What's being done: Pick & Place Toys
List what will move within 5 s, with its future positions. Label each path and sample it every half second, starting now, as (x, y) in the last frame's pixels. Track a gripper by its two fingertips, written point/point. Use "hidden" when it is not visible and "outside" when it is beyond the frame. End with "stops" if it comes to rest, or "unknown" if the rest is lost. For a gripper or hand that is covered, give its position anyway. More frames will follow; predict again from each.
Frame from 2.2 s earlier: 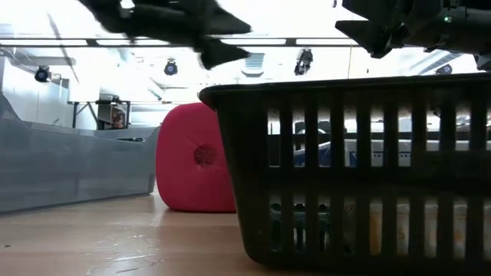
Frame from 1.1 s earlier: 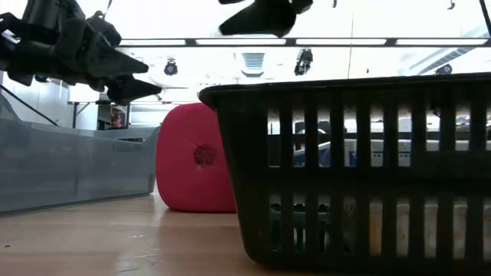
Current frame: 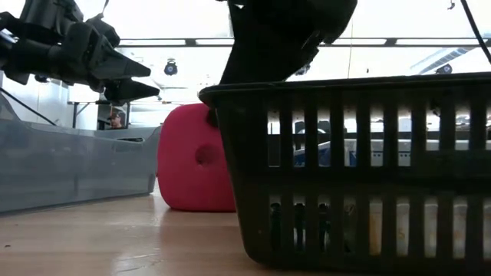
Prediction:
red foam die: (209, 156) (213, 153) (219, 147) (236, 107) (165, 55) (101, 20) (91, 92) (82, 134) (48, 145) (51, 150) (52, 151)
gray translucent bin: (65, 164) (65, 164) (65, 164) (65, 164) (65, 164) (65, 164) (68, 164) (73, 165) stops
robot's left gripper: (159, 91)/(151, 73) (159, 91)/(151, 73) (159, 91)/(151, 73) (159, 92)/(150, 74) (159, 92)/(151, 73) (160, 90)/(151, 71) (160, 88)/(151, 70) (160, 88)/(151, 70) (159, 89)/(148, 69) (177, 95)/(168, 80) (223, 119)/(231, 124)
robot's right gripper: (218, 121)/(228, 117) (226, 142)/(232, 127) (235, 135)/(235, 131) (245, 77)/(245, 77) outside outside (130, 69)/(132, 70) (127, 68)/(140, 78) outside outside/(215, 17) (267, 12)/(264, 29)

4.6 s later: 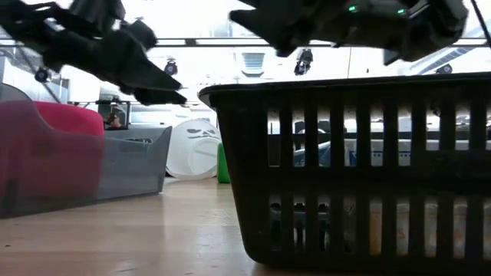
green foam die: (239, 162) (239, 162) (240, 162) (241, 162) (240, 156) (220, 100) (193, 63) (191, 62) (190, 62) (172, 70) (143, 87)
robot's left gripper: (187, 100)/(180, 87) (230, 124)/(237, 132) (236, 145)/(243, 163) (235, 152)/(236, 157) (236, 136)/(238, 138) (210, 77)/(210, 75) (178, 52)/(176, 48) (177, 54)/(175, 50) (176, 53)/(175, 50) (163, 52)/(157, 47) (133, 69)/(124, 64)
robot's right gripper: outside/(229, 14) (268, 16)/(266, 32) (269, 15)/(266, 32) (269, 15)/(266, 32) outside outside outside outside outside stops

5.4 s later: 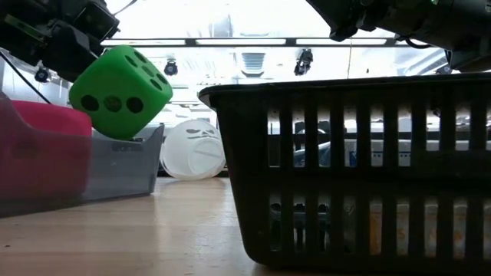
red foam die: (37, 151) (26, 152) (27, 150) (29, 150) hidden hidden hidden hidden hidden hidden hidden
green foam die: (120, 92) (113, 91) (115, 90) (128, 129) (109, 146) (72, 150) (68, 150) (68, 150) (68, 150) (68, 150) (88, 132)
robot's left gripper: (118, 84)/(108, 79) (122, 92)/(86, 75) (123, 92)/(81, 72) (119, 53)/(73, 30) (122, 48)/(80, 24) (106, 39)/(44, 4) (123, 56)/(41, 36) (117, 60)/outside (88, 22)/outside (91, 51)/outside (123, 106)/(19, 155)
robot's right gripper: outside outside outside outside outside outside outside outside/(290, 13) (288, 22)/(287, 41) (270, 31)/(274, 50) (266, 33)/(272, 52)

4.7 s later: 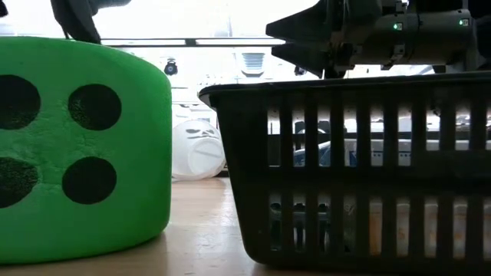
green foam die: (68, 150) (98, 123) (129, 97) (137, 71) (101, 60) (61, 67) (57, 67) (53, 67) (56, 68) stops
robot's left gripper: (106, 47)/outside (119, 100)/(41, 136) (106, 101)/(102, 103) (117, 15)/(117, 15) (77, 37)/(77, 37) (37, 39)/(37, 39) (22, 45)/(22, 45) (14, 38)/outside (28, 39)/outside (44, 37)/outside (49, 35)/outside

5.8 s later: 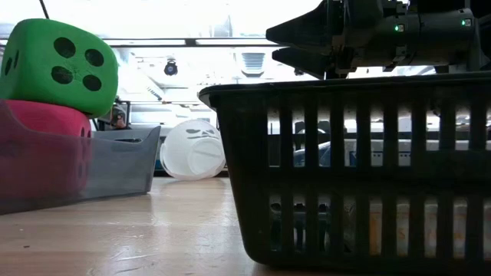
robot's left gripper: outside outside outside outside (90, 15)/outside outside (74, 7)/outside (131, 44)/(108, 30) (119, 44)/(95, 33) (115, 53)/(92, 44) (115, 52)/(92, 43)
robot's right gripper: (267, 37)/(272, 55) (268, 20)/(271, 42) outside outside outside outside outside outside outside outside outside/(432, 6)

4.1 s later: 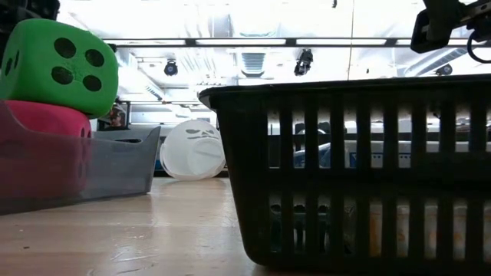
robot's left gripper: (116, 47)/(92, 37) (115, 52)/(92, 43) (115, 52)/(92, 44) (120, 60)/(104, 55) (120, 63)/(103, 58) (120, 68)/(102, 63) stops
robot's right gripper: outside outside (485, 1)/(431, 22) (451, 26)/(412, 41) (442, 40)/(405, 54) (427, 44)/(397, 60) (426, 40)/(397, 57) stops

